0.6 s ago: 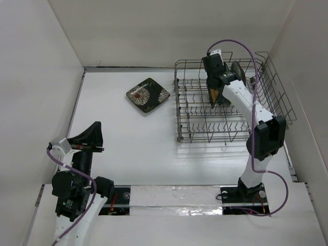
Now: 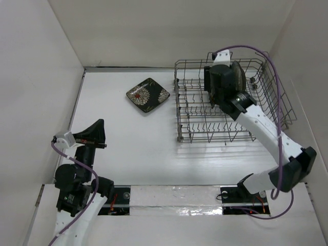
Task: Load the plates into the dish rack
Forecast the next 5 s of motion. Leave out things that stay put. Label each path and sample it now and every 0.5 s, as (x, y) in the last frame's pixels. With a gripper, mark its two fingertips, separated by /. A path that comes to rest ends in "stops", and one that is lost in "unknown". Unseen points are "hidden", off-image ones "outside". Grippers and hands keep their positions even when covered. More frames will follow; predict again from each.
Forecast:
black square floral plate: (148, 95) (148, 95) (148, 95) (148, 95) (148, 95) (151, 96) (145, 107) (137, 113) (136, 113) (138, 110) (140, 108)
robot's left gripper: (101, 119)/(102, 119) (114, 114)/(116, 114) (127, 112)/(129, 111) (135, 106)/(142, 101) (137, 108)/(143, 103) (143, 104)/(144, 103) (131, 119)/(132, 118) (123, 120)/(124, 119) (121, 124)/(122, 123) (121, 119)/(121, 118) (123, 119)/(124, 118)
robot's right gripper: (210, 78)/(221, 78) (188, 102)/(188, 102) (183, 113)/(184, 112) (185, 114)/(187, 113) (189, 111)/(190, 110) (189, 110)/(191, 110) (185, 112)/(193, 109) (172, 119)/(182, 113) (161, 105)/(174, 100) (151, 105)/(163, 99) (151, 105)/(159, 100)

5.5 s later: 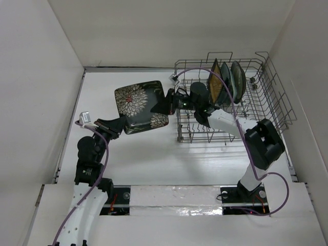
black square floral plate: (141, 107) (156, 99) (196, 69) (208, 69) (204, 69) (202, 75) (203, 78) (204, 80) stops
robot's left gripper: (123, 117)/(124, 116) (111, 109)/(118, 108) (105, 112)/(115, 112) (104, 118)/(116, 119) stops
robot's right gripper: (151, 111)/(151, 111) (165, 103)/(166, 103) (202, 76)/(204, 76) (217, 74)/(219, 74) (213, 70)/(214, 70) (209, 75)/(211, 74) (209, 80)/(210, 80) (208, 83)/(215, 84) (204, 83)/(216, 85) (199, 85)/(218, 85) (228, 93)/(228, 93)

